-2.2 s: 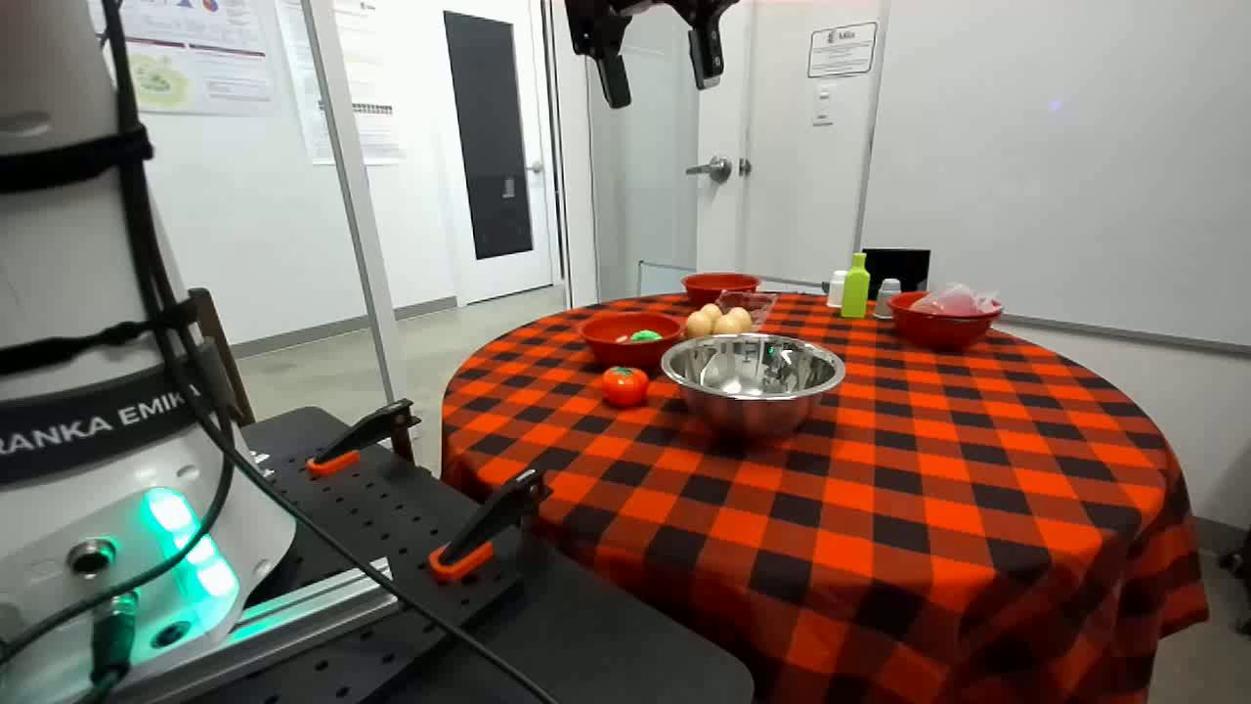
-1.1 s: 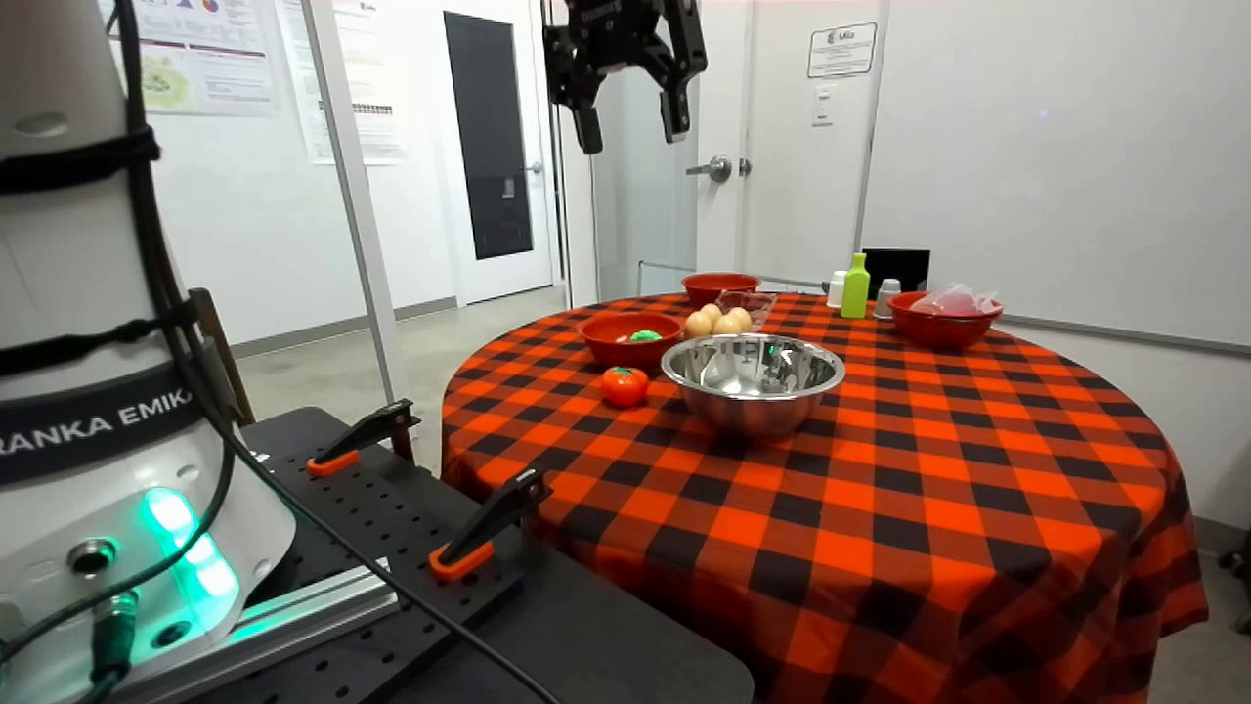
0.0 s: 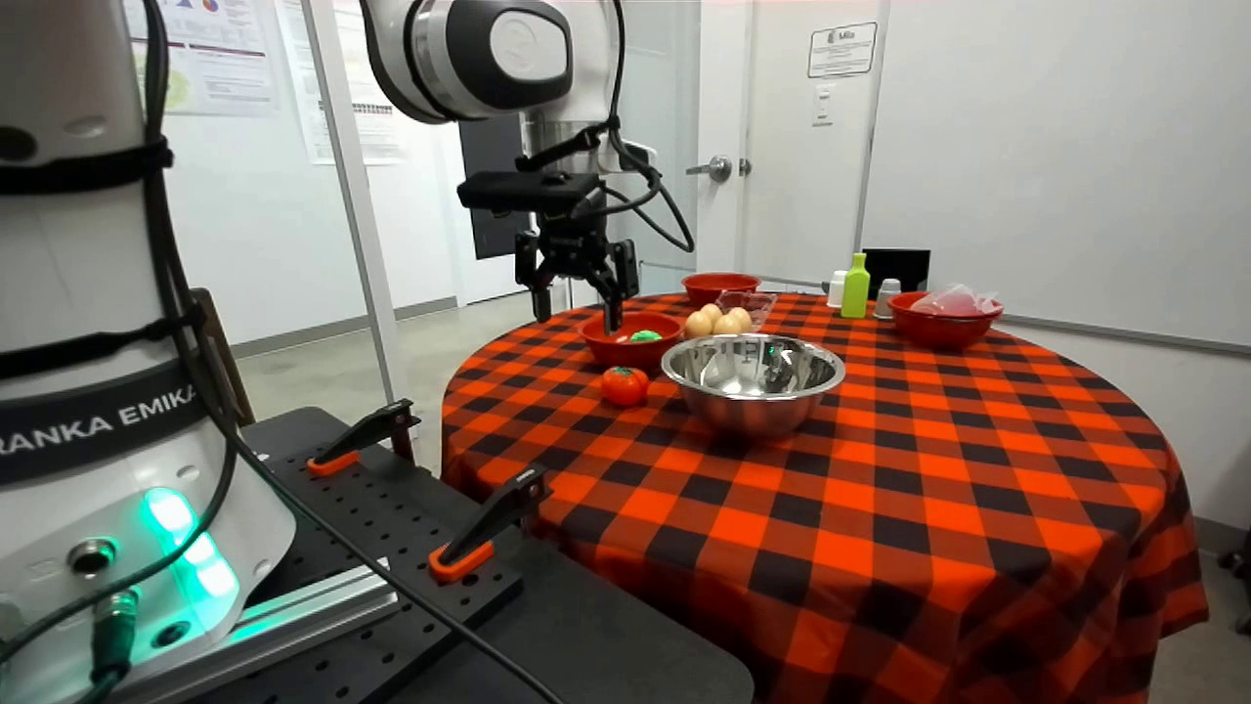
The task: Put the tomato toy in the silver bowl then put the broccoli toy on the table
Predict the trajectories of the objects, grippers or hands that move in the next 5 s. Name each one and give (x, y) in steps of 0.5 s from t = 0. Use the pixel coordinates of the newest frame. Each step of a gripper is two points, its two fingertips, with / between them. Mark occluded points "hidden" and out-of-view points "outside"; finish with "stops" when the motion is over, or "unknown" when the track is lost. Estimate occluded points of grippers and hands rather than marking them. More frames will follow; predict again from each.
red tomato toy: (623, 387) (623, 387) (623, 387) (625, 387) (628, 387) (640, 375) (662, 347) (684, 320) (723, 311) (742, 335) (760, 370)
gripper: (611, 334)/(549, 323) (621, 359)/(560, 350) (650, 376)/(589, 370) (662, 383)/(603, 378) (656, 393)/(616, 389) (655, 390)/(615, 386) (654, 358)/(615, 356) (702, 321)/(660, 322) (760, 311)/(715, 312) (768, 341)/(724, 338) (804, 382)/(759, 377)

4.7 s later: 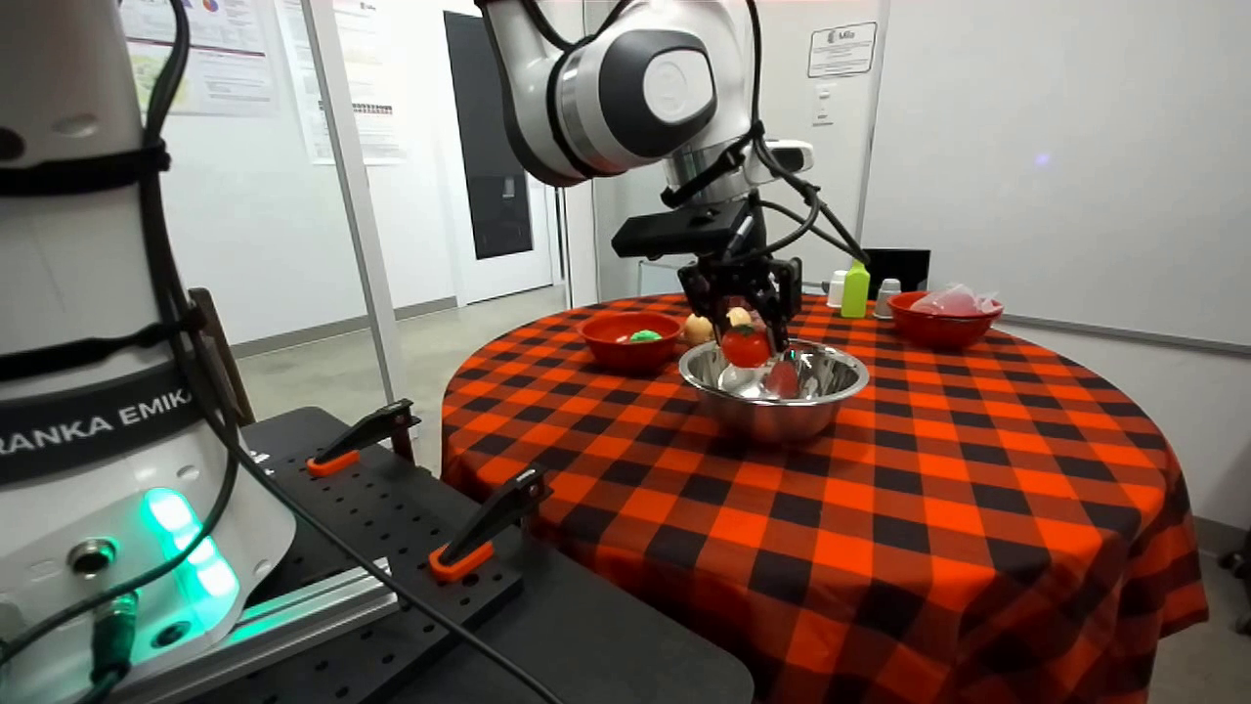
red tomato toy: (747, 346) (766, 382) (769, 403) stops
gripper: (777, 354)/(733, 350) (802, 395)/(759, 388) (796, 408)/(750, 398) (813, 419)/(754, 402) (830, 396)/(769, 380) (836, 338)/(773, 331) (793, 284)/(730, 288) (708, 270)/(652, 277) (657, 274)/(603, 280) (620, 278)/(565, 283) (620, 280)/(565, 285)

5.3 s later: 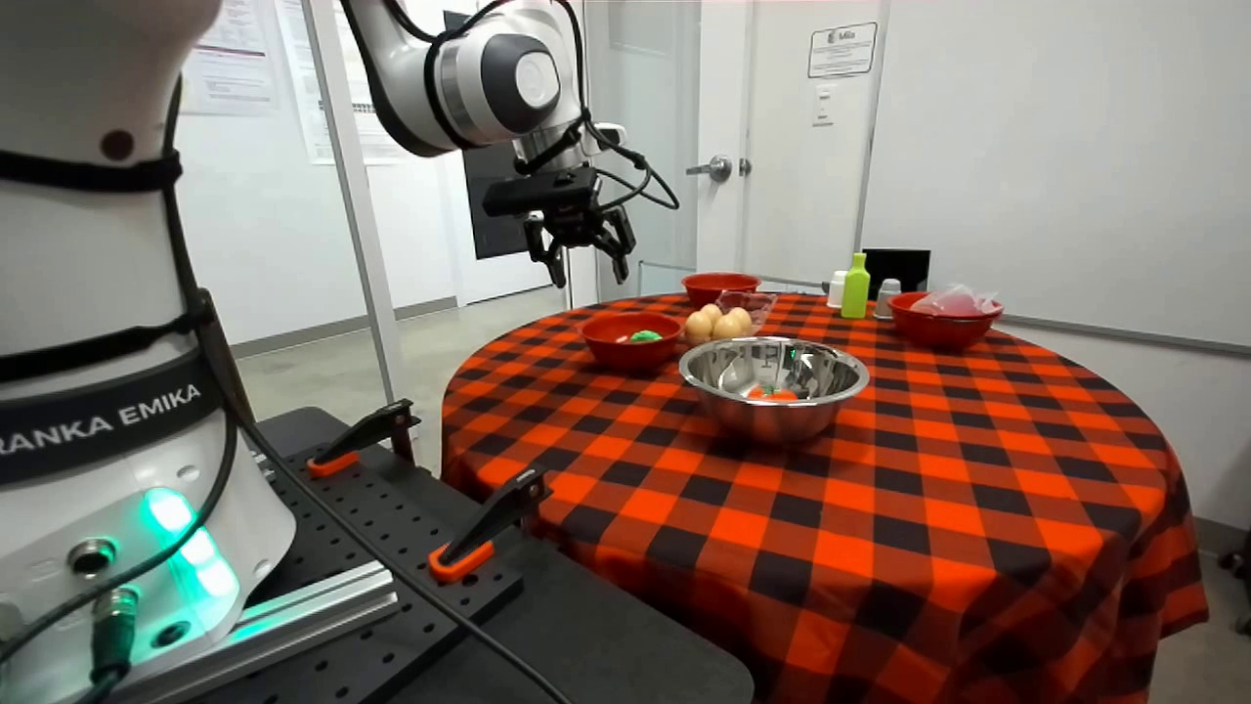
gripper: (619, 281)/(564, 286) (619, 282)/(564, 286) (624, 277)/(570, 282) (635, 279)/(583, 285) (667, 293)/(615, 300) (676, 308)/(626, 313) (677, 317)/(627, 321) (671, 319)/(623, 321) (662, 329)/(614, 330) (658, 339)/(620, 339) (661, 340)/(619, 341)

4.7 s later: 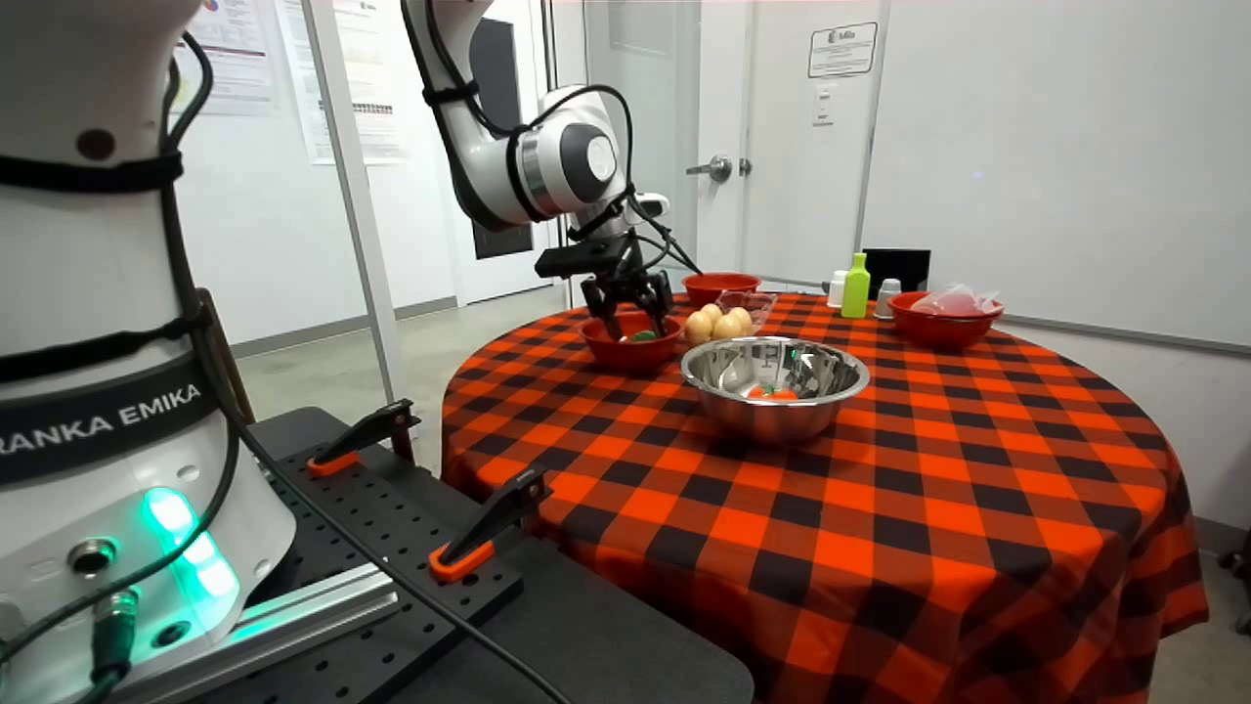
green broccoli toy: (643, 342) (643, 342) (645, 342) (647, 341) (647, 334) (636, 317) (622, 301) (594, 327) (584, 351) (584, 371) (586, 382)
gripper: (659, 339)/(619, 339) (661, 344)/(620, 344) (660, 354)/(626, 354) (655, 356)/(639, 357) (656, 347)/(641, 347) (645, 319)/(630, 320) (625, 314)/(611, 316) (597, 339)/(583, 340) (583, 366)/(570, 365) (580, 392)/(569, 389) (593, 399)/(572, 390)

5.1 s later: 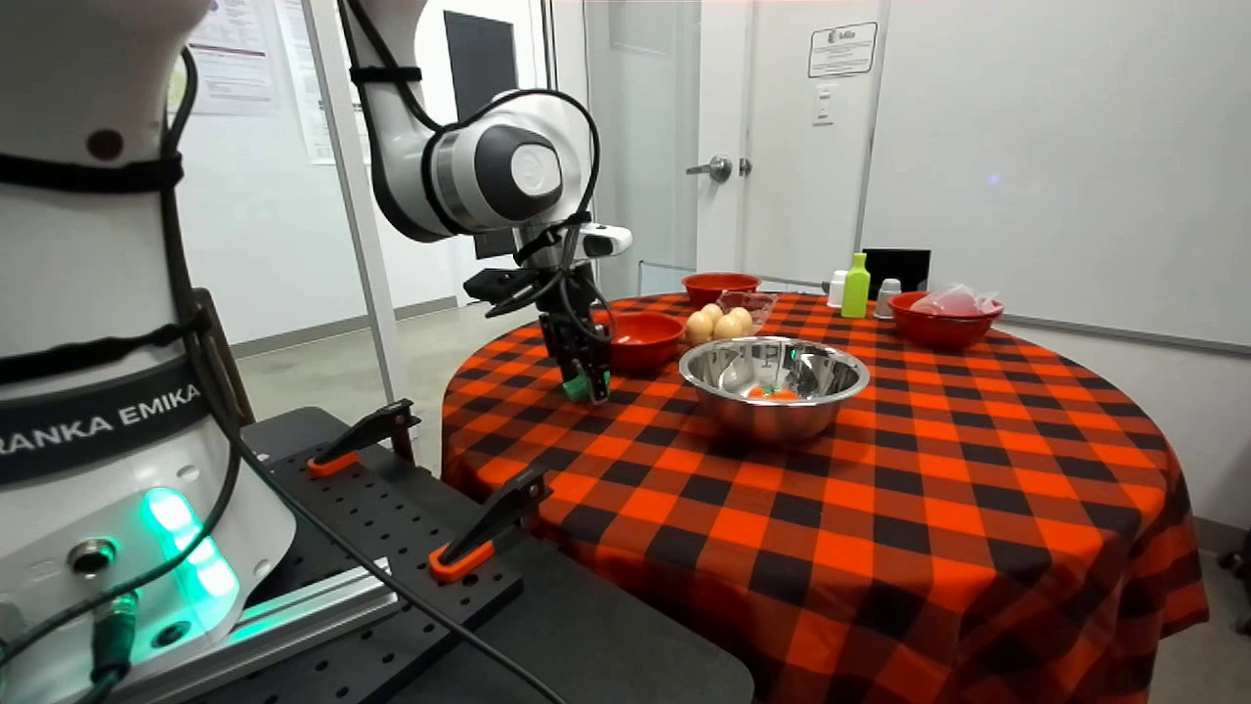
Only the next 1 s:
gripper: (599, 401)/(573, 389) (610, 398)/(576, 384) (619, 363)/(582, 354)

